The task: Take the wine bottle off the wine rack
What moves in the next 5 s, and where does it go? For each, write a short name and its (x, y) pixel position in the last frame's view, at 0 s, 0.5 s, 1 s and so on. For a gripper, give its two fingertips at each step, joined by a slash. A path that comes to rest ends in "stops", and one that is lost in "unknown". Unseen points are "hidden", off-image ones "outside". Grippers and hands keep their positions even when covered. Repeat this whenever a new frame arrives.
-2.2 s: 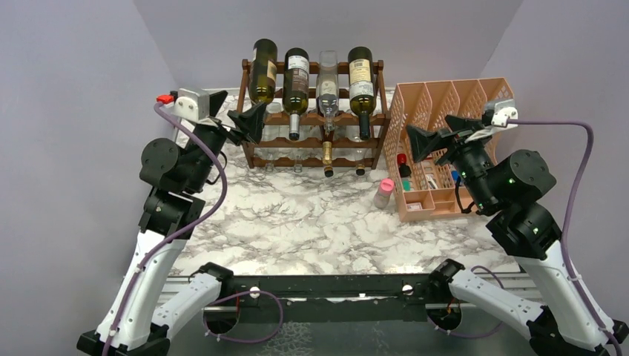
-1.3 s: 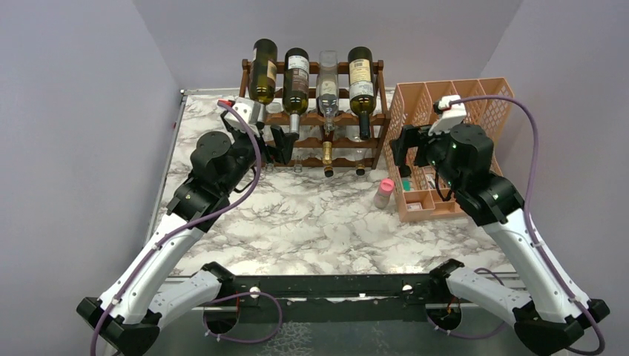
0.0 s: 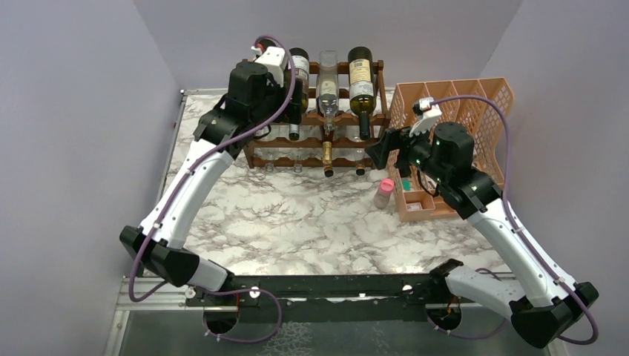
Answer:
clear glass bottle: (328, 88) (328, 88) (328, 88) (328, 88) (328, 88) (326, 85) (317, 92) (301, 131) (291, 181) (292, 198) (292, 190)
robot's left gripper: (273, 100)/(303, 106) (316, 80)/(345, 84) (318, 82)/(348, 85) (316, 86)/(345, 88) (317, 91)/(341, 93) (317, 88)/(337, 90) (305, 73)/(328, 73) (283, 140)/(304, 144) (281, 199)/(300, 200) (283, 208)/(301, 209) (284, 193)/(313, 196)
robot's right gripper: (367, 147)/(394, 140) (365, 151)/(391, 143) (365, 152)/(391, 144) (365, 154)/(391, 146) (365, 154)/(391, 147) (365, 154)/(391, 147) (362, 156)/(387, 149) (349, 163)/(365, 136) (307, 203)/(302, 169) (294, 216)/(288, 194) (297, 224)/(295, 204)

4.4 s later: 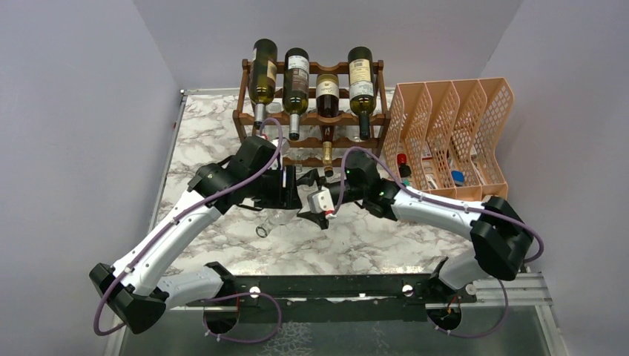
clear glass bottle: (292, 200) (292, 192) (293, 185) (292, 178) (289, 174) (285, 175) (282, 177) (281, 178) hidden hidden (202, 102)
robot's left gripper: (283, 205)/(301, 206) (282, 209)/(305, 211) (270, 163)/(300, 166) (257, 163)/(279, 163) (269, 154)/(285, 154) (271, 145)/(285, 144) (273, 144)/(283, 144) (257, 146)/(268, 146) (202, 145)/(213, 142) (176, 109)/(186, 105) (182, 67)/(192, 64)
robot's right gripper: (296, 216)/(287, 188) (294, 218)/(291, 199) (298, 215)/(300, 196) (283, 191)/(289, 174) (284, 188)/(291, 172) (283, 191)/(289, 176) (283, 193)/(290, 178) (298, 202)/(311, 177) (316, 201)/(334, 179) (320, 182)/(344, 163) (324, 174)/(349, 155)

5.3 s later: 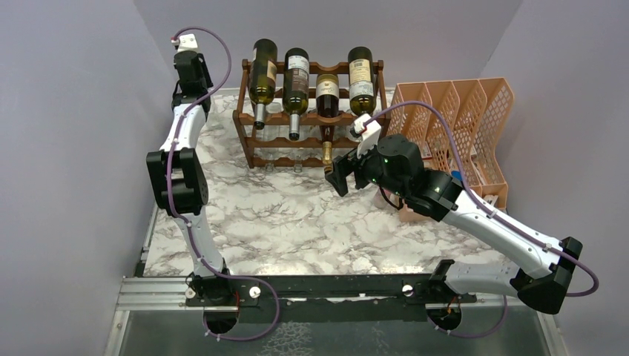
robot's left gripper: (189, 76)/(199, 74) (185, 79)/(194, 77) (182, 82)/(201, 77) (175, 94)/(203, 84) (179, 98)/(208, 87) (215, 98)/(242, 94) (246, 92)/(272, 98) (250, 90)/(276, 100) (250, 91)/(276, 100) (251, 91)/(276, 101) (260, 96)/(284, 107)
robot's right gripper: (326, 175)/(352, 157) (326, 175)/(352, 157) (328, 174)/(353, 156) (330, 181)/(355, 163) (324, 178)/(349, 159) (329, 116)/(361, 107) (351, 88)/(382, 87) (345, 93)/(373, 92) (346, 91)/(372, 92) (347, 91)/(369, 95) (352, 83)/(367, 95)

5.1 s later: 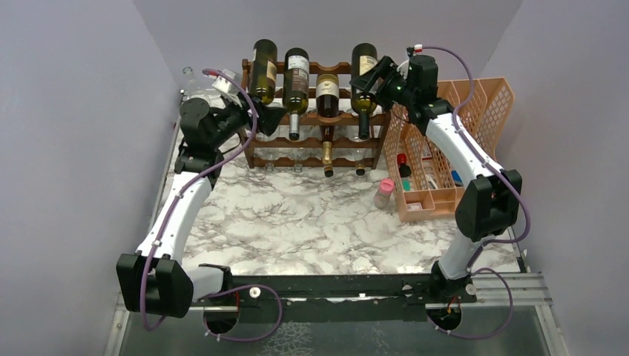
green wine bottle with cream label: (364, 85) (368, 97) (373, 131) (372, 176) (371, 183) (371, 188) (362, 198) (330, 207) (281, 202) (248, 192) (211, 164)
robot's left gripper: (263, 96)/(286, 108) (309, 132)/(324, 163) (357, 185)/(361, 216) (387, 210)/(382, 230) (405, 206)/(399, 220) (410, 212)/(406, 219) (396, 216)/(394, 225) (358, 202)/(363, 212) (285, 172)/(295, 178) (246, 149)/(257, 151) (190, 137)/(200, 134)
robot's right gripper: (352, 82)/(366, 94) (353, 85)/(362, 97) (368, 140)/(374, 146) (363, 175)/(371, 183) (363, 184)/(370, 193) (365, 190)/(373, 196) (368, 189)/(381, 193) (379, 154)/(400, 153) (390, 159)/(414, 150) stops

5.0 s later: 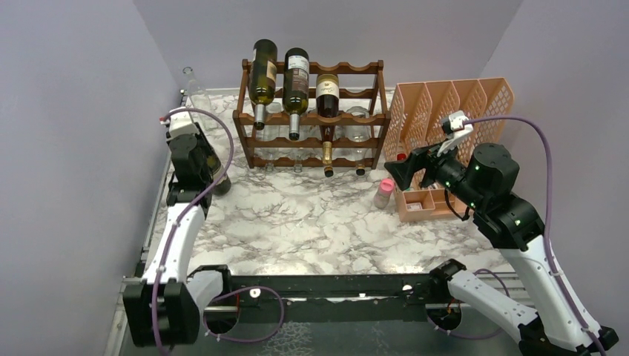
green wine bottle with cream label: (208, 162) (199, 131) (197, 123) stops
robot's left gripper: (189, 135)/(199, 132) (179, 106)/(188, 103) (179, 97)/(188, 94) (166, 96)/(194, 87) (172, 91)/(203, 82) (232, 96)/(265, 105) (215, 114)/(252, 120) (207, 118)/(246, 121) (208, 118)/(246, 121) (210, 118)/(248, 122) (218, 117)/(255, 121)
robot's right gripper: (386, 162)/(414, 150) (379, 163)/(407, 149) (377, 161)/(405, 149) (375, 161)/(403, 148) (368, 161)/(394, 148) (350, 141)/(374, 131) (322, 99)/(345, 98) (300, 88)/(323, 94) (288, 87)/(308, 98) (282, 87)/(297, 100) (286, 87)/(297, 101)

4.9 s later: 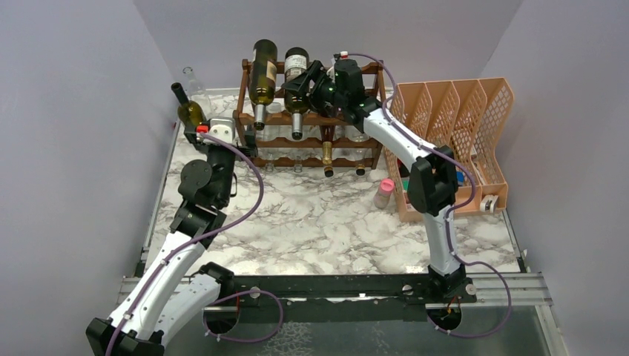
dark wine bottle with white label and silver neck: (297, 87) (316, 74) (345, 96) (353, 119) (353, 131) (352, 136) (341, 149) (318, 174) (285, 187) (237, 173) (198, 157)
robot's left gripper: (213, 118)/(251, 122) (234, 116)/(270, 125) (290, 136)/(309, 160) (338, 155)/(347, 181) (378, 160)/(376, 181) (387, 163)/(384, 170) (377, 171)/(374, 179) (349, 180)/(350, 192) (319, 195)/(324, 205) (238, 138)/(248, 140) (183, 125)/(193, 122)
robot's right gripper: (284, 87)/(296, 100) (300, 73)/(307, 90) (334, 92)/(337, 108) (346, 117)/(348, 132) (344, 130)/(345, 148) (344, 135)/(346, 154) (346, 134)/(350, 155) (359, 123)/(374, 133) (398, 135)/(427, 129) (397, 140)/(426, 133) (396, 145)/(425, 137)

